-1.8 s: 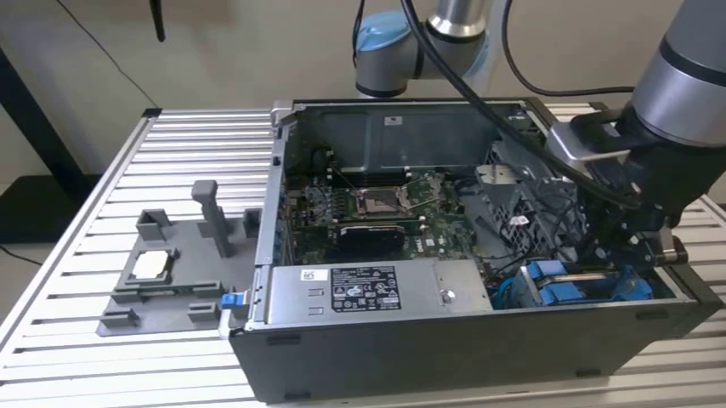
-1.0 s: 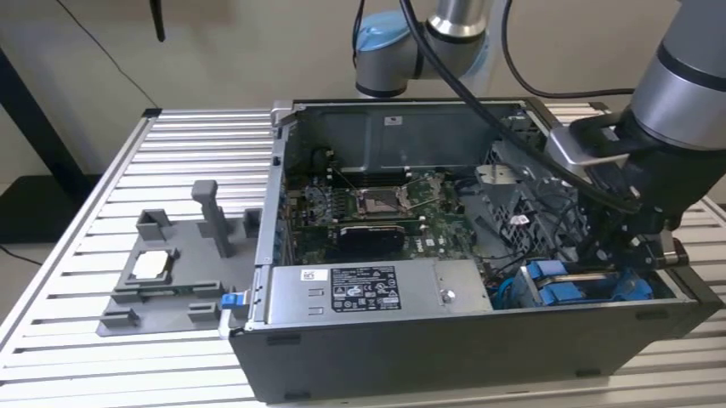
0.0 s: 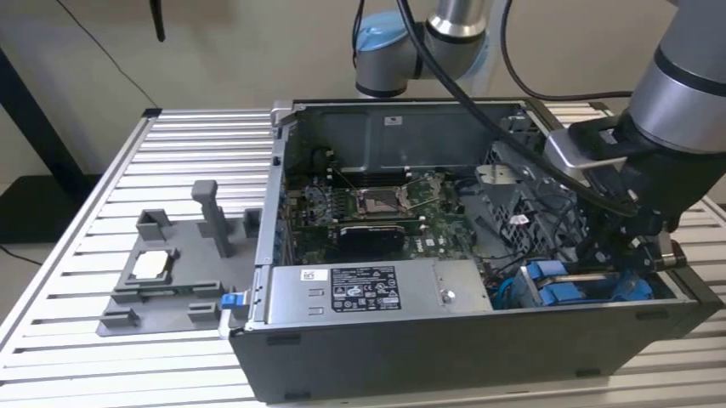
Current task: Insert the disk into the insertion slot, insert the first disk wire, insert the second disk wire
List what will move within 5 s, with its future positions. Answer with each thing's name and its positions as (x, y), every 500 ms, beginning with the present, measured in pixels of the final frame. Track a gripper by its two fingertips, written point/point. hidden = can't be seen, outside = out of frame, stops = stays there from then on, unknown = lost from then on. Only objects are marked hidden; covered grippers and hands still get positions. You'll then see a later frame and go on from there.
gripper: (585, 258)/(589, 265) (585, 257)/(591, 268) (586, 255)/(592, 267) (586, 255)/(593, 266) (585, 256)/(592, 267) (584, 256)/(591, 268) (582, 250)/(596, 273) (584, 247)/(598, 270) (589, 238)/(604, 262) (597, 227)/(613, 250) (602, 221)/(617, 244)

